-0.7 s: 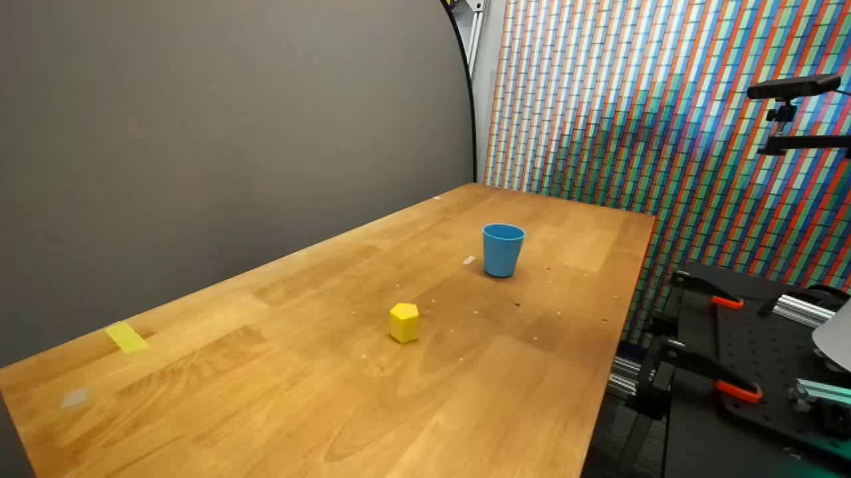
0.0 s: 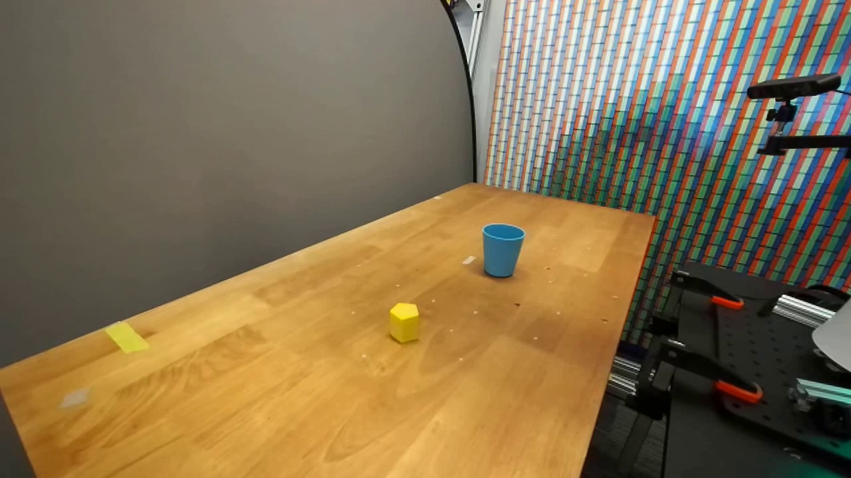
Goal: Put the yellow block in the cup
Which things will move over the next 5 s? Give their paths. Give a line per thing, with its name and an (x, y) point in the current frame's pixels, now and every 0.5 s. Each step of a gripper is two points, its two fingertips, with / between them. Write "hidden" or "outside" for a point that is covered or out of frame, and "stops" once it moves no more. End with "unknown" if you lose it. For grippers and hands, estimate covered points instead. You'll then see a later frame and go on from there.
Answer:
yellow block: (404, 323) (404, 323) (404, 323) (404, 323) (404, 323) (404, 323) (404, 323) (403, 322) (395, 277) (421, 222) (471, 174)
gripper: outside (548, 61)/(502, 47) (478, 177)/(430, 184) (474, 253)/(432, 279) (439, 284)/(393, 318) (426, 276)/(381, 306) (429, 292)/(386, 323) (415, 314)/(395, 330) (409, 291)/(389, 304) (425, 194)/(402, 198) (485, 175)/(462, 178)

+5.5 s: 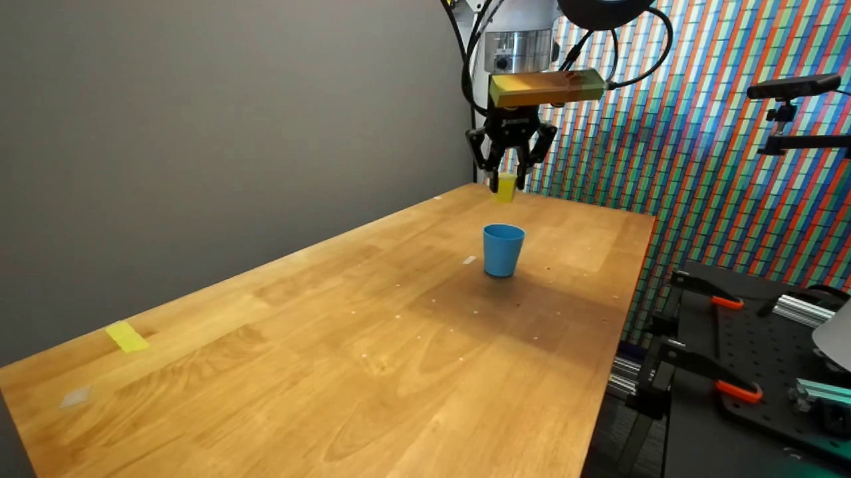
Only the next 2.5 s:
gripper: (517, 187)/(494, 190) (523, 194)/(501, 196) (534, 191)/(490, 196) (536, 188)/(487, 196) (590, 133)/(552, 148) (590, 92)/(562, 103)

